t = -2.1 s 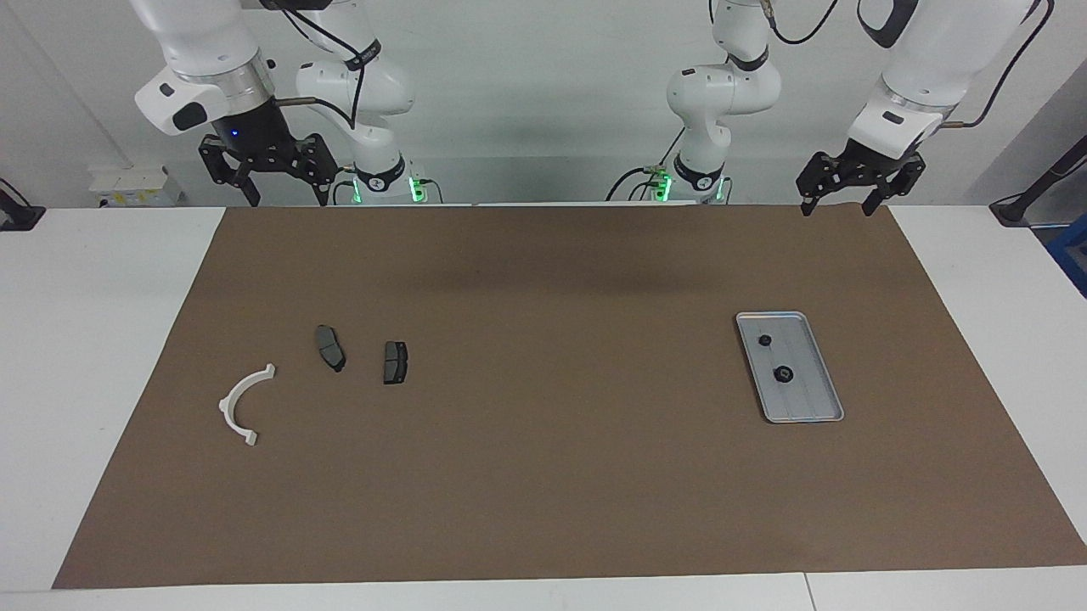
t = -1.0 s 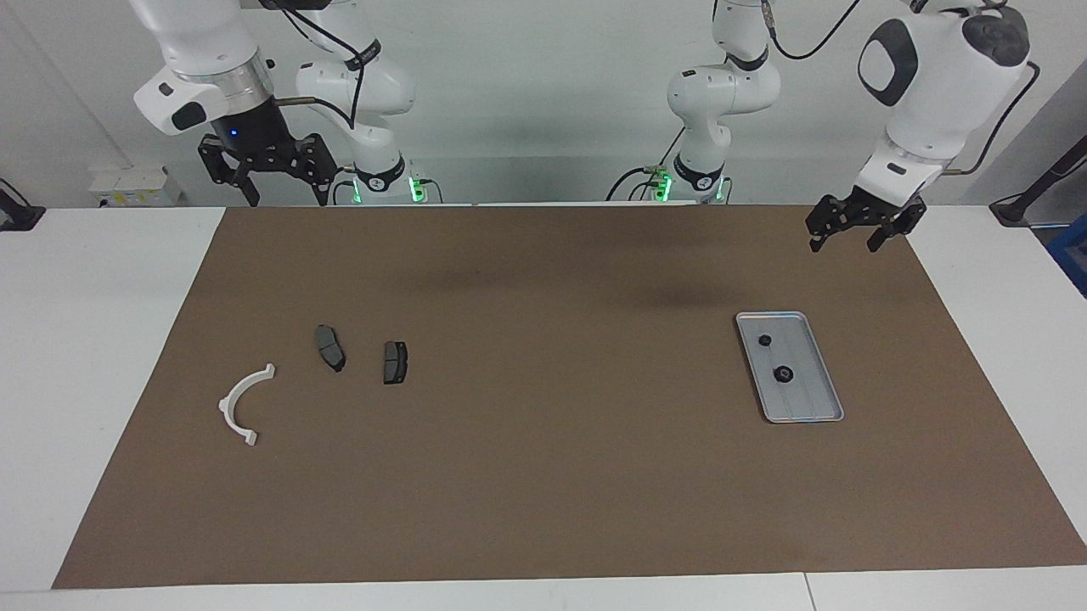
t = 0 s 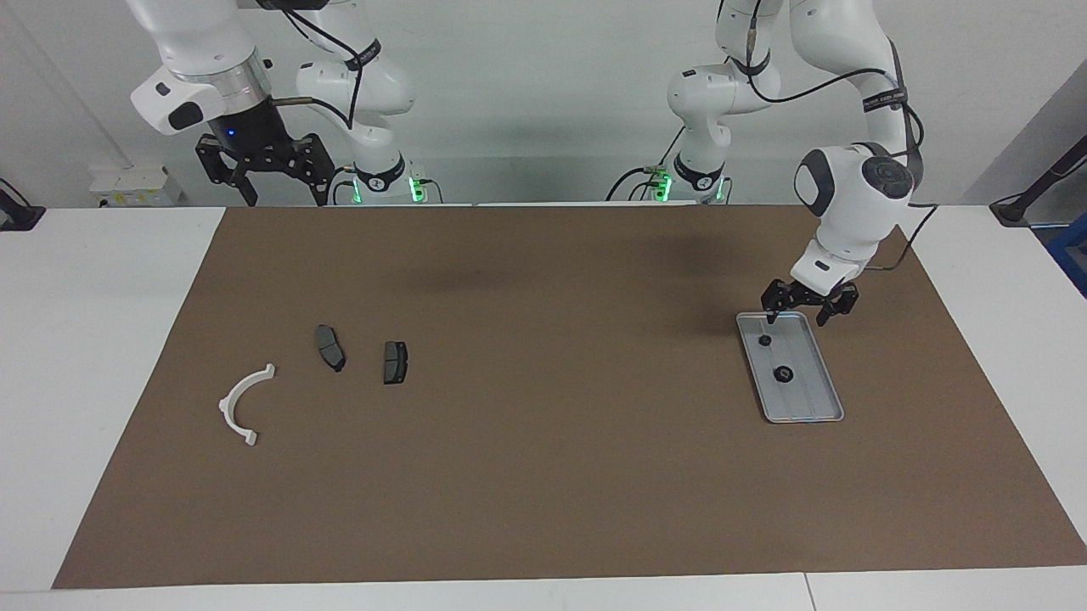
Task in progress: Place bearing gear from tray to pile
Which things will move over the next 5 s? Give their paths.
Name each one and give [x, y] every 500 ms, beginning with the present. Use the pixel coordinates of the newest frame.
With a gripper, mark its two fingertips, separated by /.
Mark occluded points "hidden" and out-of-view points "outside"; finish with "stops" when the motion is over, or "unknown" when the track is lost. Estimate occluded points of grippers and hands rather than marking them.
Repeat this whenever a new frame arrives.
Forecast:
small black bearing gear: [764, 339] [764, 339] [764, 339] [764, 339] [764, 339] [764, 339] [763, 340] [757, 340] [744, 341] [626, 332] [571, 335]
robot's left gripper: [773, 322]/[819, 323] [765, 339]/[806, 341] [755, 341]/[796, 342] [752, 339]/[793, 340] [750, 337]/[789, 337] [756, 339]/[777, 339] [761, 340]/[771, 340] [767, 341]/[778, 340] [738, 339]/[750, 337] [608, 326]/[620, 325] [561, 338]/[572, 336]
robot's right gripper: [256, 201]/[319, 201] [254, 201]/[317, 201] [254, 201]/[317, 201] [254, 201]/[317, 201] [254, 201]/[317, 201] [252, 201]/[315, 201] [252, 201]/[315, 201] [252, 201]/[315, 201] [252, 200]/[315, 200] [251, 204]/[314, 204] [278, 276]/[334, 275]

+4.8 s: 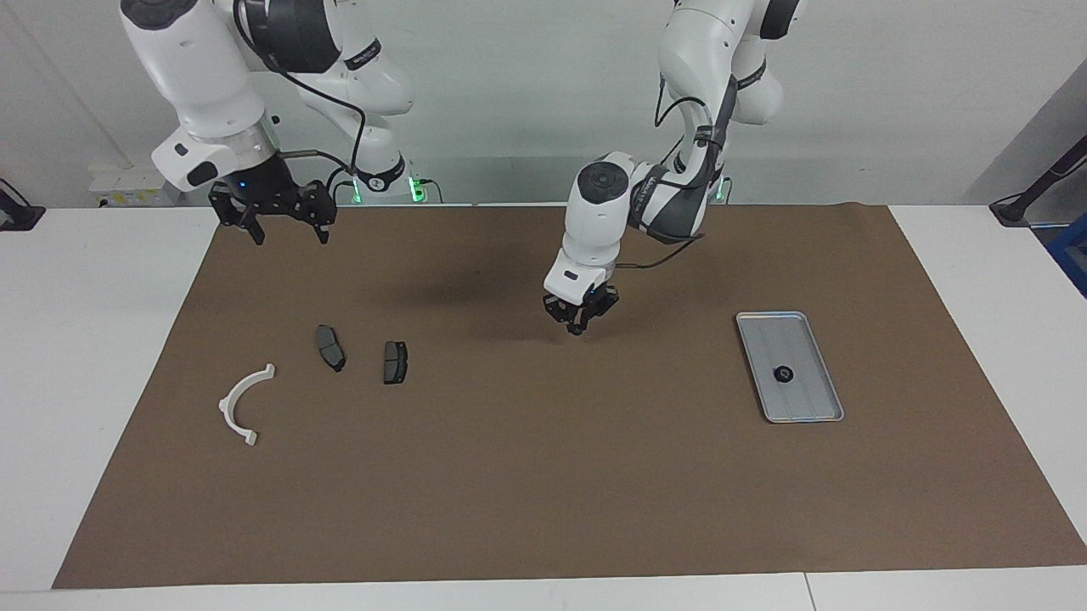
small black bearing gear: [576, 329] [566, 343] stops
robot's left gripper: [570, 331]/[581, 329] [560, 345]/[570, 343] [558, 349]/[573, 347] [637, 345]/[685, 341] [790, 358]/[840, 358] [764, 378]/[811, 380] [775, 377]/[821, 377] [766, 372]/[807, 373] [772, 374]/[795, 374] [780, 375]/[796, 375] [807, 358]/[825, 358]
robot's right gripper: [263, 240]/[323, 240] [297, 317]/[348, 318] [325, 348]/[373, 352] [334, 347]/[381, 352] [443, 320]/[488, 329] [535, 318]/[578, 330] [550, 344]/[592, 358] [544, 349]/[586, 364] [546, 347]/[588, 359] [550, 347]/[585, 357] [564, 350]/[575, 353]

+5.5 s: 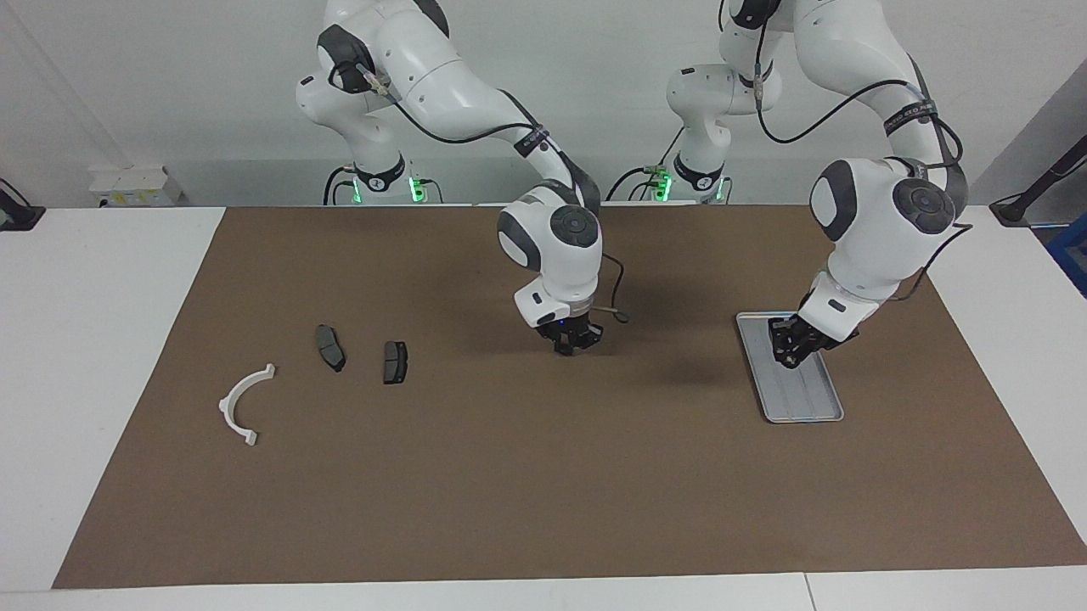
small black bearing gear: [566, 351] [413, 392] [335, 427] [335, 436] stops
larger black bearing gear: [788, 360] [766, 358] [598, 320] [561, 321] [562, 325] [564, 328] stops
robot's left gripper: [781, 358]/[799, 357] [754, 357]/[772, 356] [588, 321]/[606, 320] [551, 322]/[567, 321] [561, 325]/[577, 324] [557, 330]/[573, 329] [556, 333]/[572, 332] [555, 334]/[574, 333] [563, 345]/[607, 342] [733, 374]/[785, 367] [860, 313]/[917, 301]
robot's right gripper: [557, 351]/[568, 354] [399, 392]/[413, 393] [330, 428]/[343, 426] [328, 438]/[341, 437] [315, 433]/[357, 429] [302, 380]/[358, 374] [322, 364]/[379, 360] [322, 363]/[378, 360] [328, 362]/[383, 361] [473, 324]/[521, 336] [551, 323]/[593, 338]

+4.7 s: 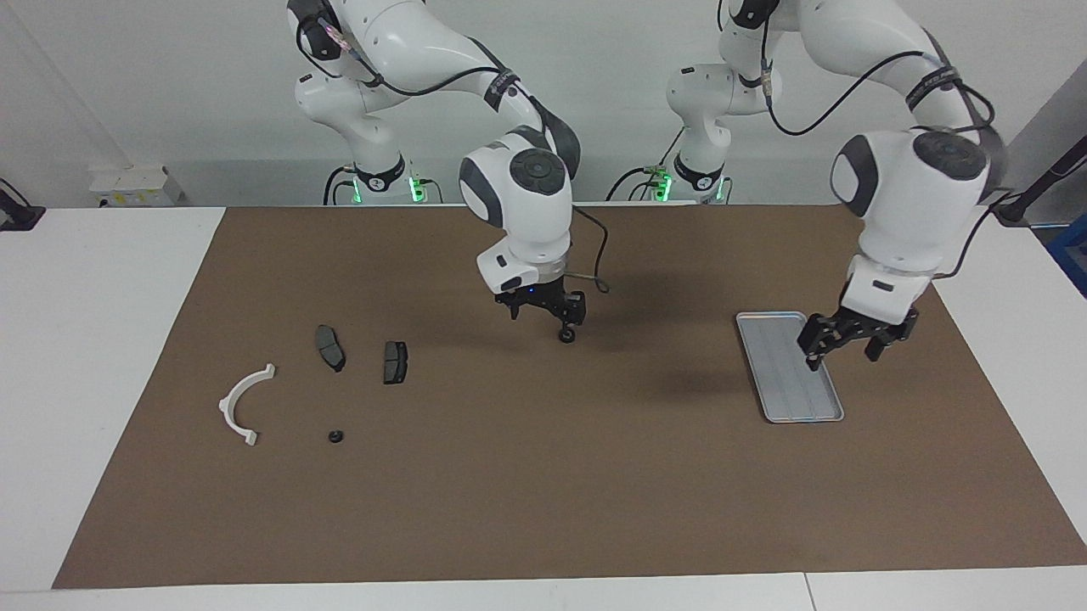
larger black bearing gear: [566, 334] [566, 334] [566, 334] [566, 334] [563, 335] [511, 344] [370, 372] [361, 400] [371, 416] stops
robot's left gripper: [820, 365]/[874, 355] [850, 263]/[908, 252] [840, 226]/[897, 217] [843, 213]/[901, 205] [829, 217]/[886, 210] [831, 222]/[888, 215] [835, 237]/[891, 230] [827, 229]/[883, 223] [816, 225]/[871, 220] [814, 223]/[870, 219] [822, 236]/[880, 232]
robot's right gripper: [519, 318]/[565, 331] [557, 333]/[600, 347] [550, 336]/[591, 351] [547, 336]/[584, 350] [560, 341]/[574, 346] [514, 349]/[531, 354] [359, 375]/[379, 375] [352, 408]/[371, 407] [363, 428]/[381, 426] [352, 428]/[390, 425] [329, 428]/[379, 426]

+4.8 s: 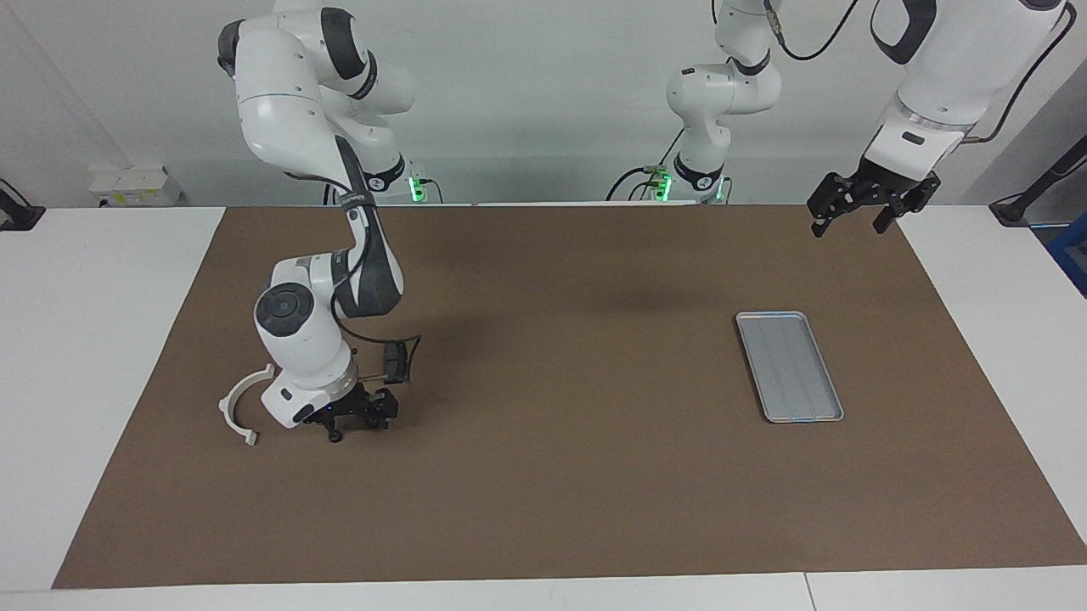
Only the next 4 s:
robot's right gripper: [333, 428]/[383, 425] [319, 428]/[369, 426] [301, 409]/[355, 408] [278, 304]/[337, 306] [273, 208]/[336, 210] [282, 202]/[343, 202] [280, 202]/[339, 201] [273, 199]/[333, 199] [267, 200]/[329, 201]

